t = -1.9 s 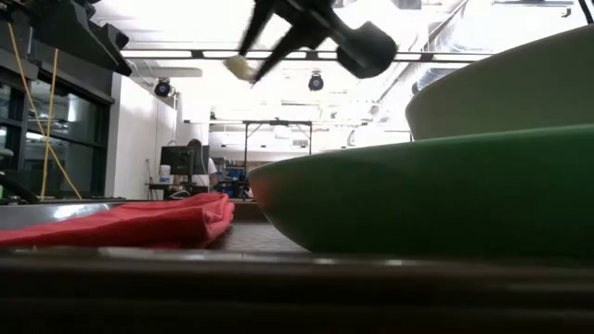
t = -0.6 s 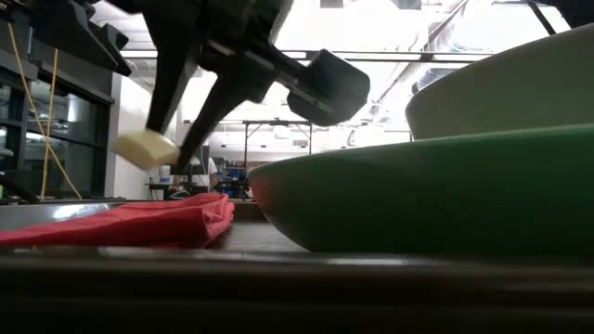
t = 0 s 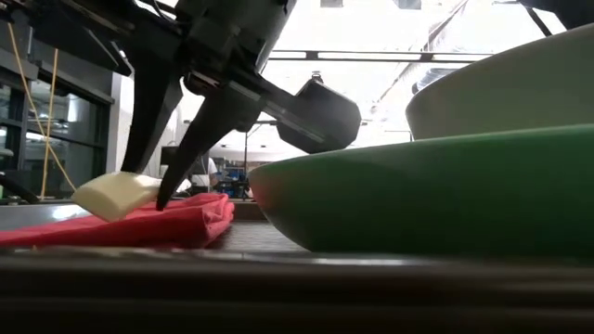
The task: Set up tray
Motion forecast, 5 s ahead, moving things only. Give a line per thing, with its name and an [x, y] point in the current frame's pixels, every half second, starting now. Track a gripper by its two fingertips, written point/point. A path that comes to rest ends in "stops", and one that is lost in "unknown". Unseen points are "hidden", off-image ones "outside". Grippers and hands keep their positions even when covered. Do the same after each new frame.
cream-handled knife: [124, 194] [146, 202] [147, 211] [146, 226] stops
robot's right gripper: [131, 194]/[141, 199] [151, 203]/[161, 207] [143, 200]/[179, 214] [153, 126]/[183, 142] [235, 137]/[250, 142] [264, 172]/[276, 175] [248, 207]/[267, 216] [257, 206]/[274, 214] [262, 212]/[278, 219] [260, 217]/[273, 223] [261, 219]/[267, 222]

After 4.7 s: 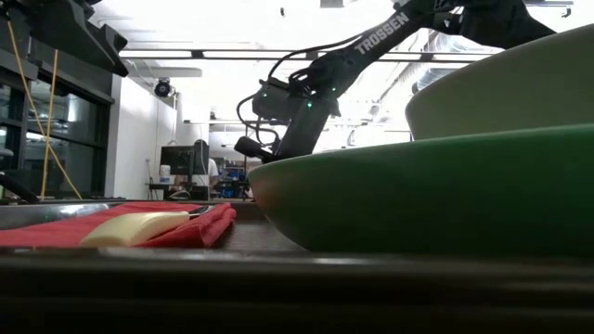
blue-handled fork: hidden hidden hidden hidden hidden hidden [157, 117] [123, 152] [88, 187] [85, 188] [83, 188]
robot's right gripper: [261, 219]/[269, 222] [261, 219]/[266, 221] [262, 221]/[262, 221] [273, 213]/[273, 213] [269, 181]/[269, 181] [206, 137]/[206, 137] [168, 113]/[168, 113] [137, 142]/[137, 142] [123, 180]/[123, 180] [122, 186]/[123, 187] [117, 183]/[117, 184]

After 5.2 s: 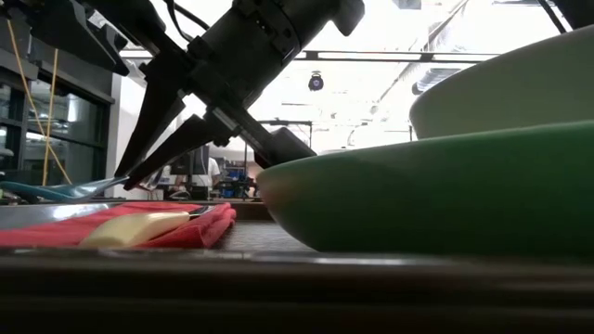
blue-handled fork: [82, 188] [87, 200] [92, 211] [97, 223] [106, 224] [116, 225] stops
robot's left gripper: [128, 74]/[113, 66] [127, 74]/[112, 66] [125, 77]/[109, 70] [124, 77]/[108, 70] [125, 74]/[109, 66] [127, 72]/[111, 64] [148, 66]/[138, 61] [152, 44]/[139, 39] [128, 12]/[111, 4] [134, 40]/[121, 36] [186, 90]/[191, 84]
robot's right gripper: [115, 182]/[115, 182] [104, 172]/[104, 172] [136, 162]/[136, 162] [133, 156]/[147, 167] [170, 107]/[188, 122] [218, 130]/[230, 139] [251, 147]/[262, 154] [241, 167]/[259, 179] [245, 171]/[263, 181] [272, 126]/[288, 134] [364, 50]/[365, 50]

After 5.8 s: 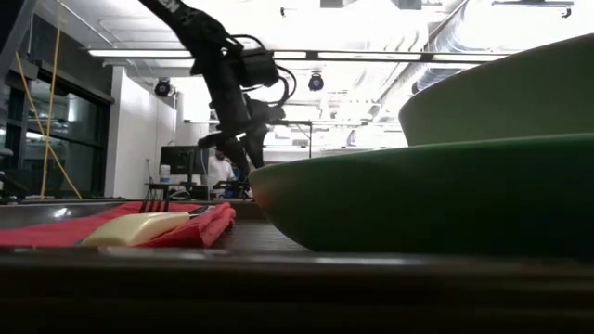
robot's left gripper: [250, 175]/[262, 171] [241, 183]/[256, 180] [236, 203]/[252, 200] [250, 208]/[266, 205] [256, 197]/[270, 195] [232, 191]/[247, 192] [239, 199]/[254, 200] [243, 203]/[259, 203] [250, 215]/[266, 214] [252, 215]/[263, 214] [259, 214]/[259, 214]

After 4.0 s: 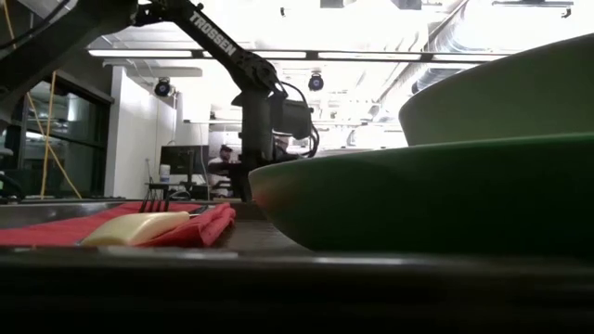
blue-handled spoon: hidden hidden hidden hidden [209, 103] [167, 60] [125, 17] [137, 96] [121, 147] [93, 147] [85, 203]
robot's left gripper: [250, 215]/[266, 214] [252, 215]/[263, 214] [259, 214]/[259, 214] [260, 176]/[260, 176] [216, 101]/[216, 101] [204, 69]/[204, 69] [159, 24]/[159, 24] [160, 97]/[160, 97] [166, 145]/[166, 145] [131, 148]/[131, 148] [110, 204]/[111, 204]

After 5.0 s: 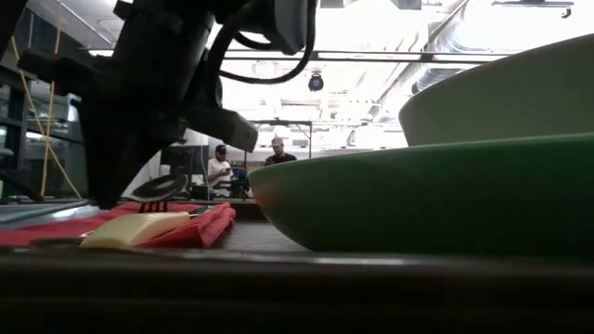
blue-handled fork: [107, 225] [113, 225] [119, 225] stops
blue-handled spoon: [85, 203] [94, 198] [102, 193] [92, 181] [85, 186] [85, 211] [92, 221] stops
robot's left gripper: [110, 204]/[111, 204] [129, 216]/[129, 216] [154, 192]/[154, 192] [114, 180]/[114, 180] [111, 187]/[111, 187] [107, 219]/[107, 219] [110, 221]/[126, 227] [102, 166]/[121, 175] [177, 181]/[193, 186] [226, 189]/[236, 191] [210, 185]/[219, 188]

